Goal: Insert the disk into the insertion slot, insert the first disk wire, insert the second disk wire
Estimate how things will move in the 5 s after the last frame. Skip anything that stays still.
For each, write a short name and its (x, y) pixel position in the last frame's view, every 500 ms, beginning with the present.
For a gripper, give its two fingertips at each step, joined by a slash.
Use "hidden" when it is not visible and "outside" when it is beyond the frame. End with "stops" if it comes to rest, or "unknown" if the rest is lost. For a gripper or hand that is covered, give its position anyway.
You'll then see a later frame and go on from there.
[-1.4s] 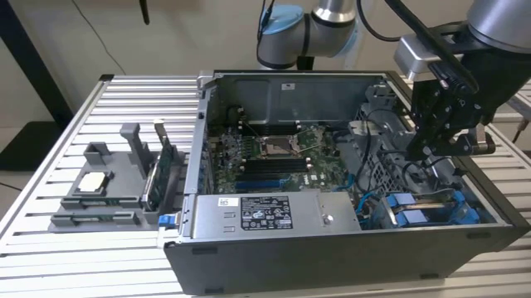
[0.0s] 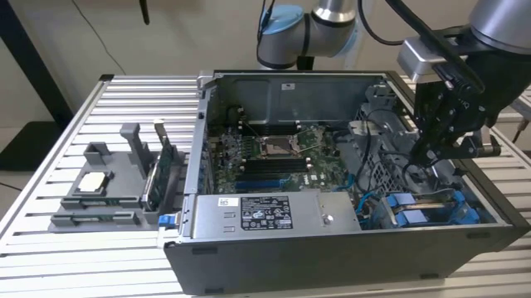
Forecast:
black disk cable: (396, 161) (400, 164) (403, 166) (407, 169) (411, 171) (412, 171) (412, 172) (412, 172) (412, 172) (411, 170) (410, 167)
gripper: (419, 157)/(422, 162) (425, 162)/(428, 167) (431, 169)/(435, 174) (437, 175)/(442, 180) (443, 181)/(448, 186) (445, 183)/(450, 188) (445, 184)/(450, 189) (445, 186)/(450, 191) (446, 188)/(451, 193) (442, 181)/(447, 187) (442, 178)/(446, 183)

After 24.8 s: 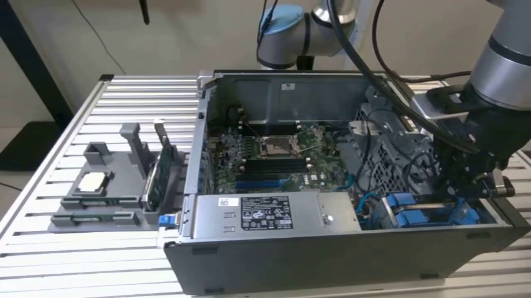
gripper: (441, 191)/(445, 197) (439, 190)/(444, 200) (441, 187)/(447, 197) (444, 184)/(450, 193) (448, 179)/(454, 188) (451, 175)/(457, 185) stops

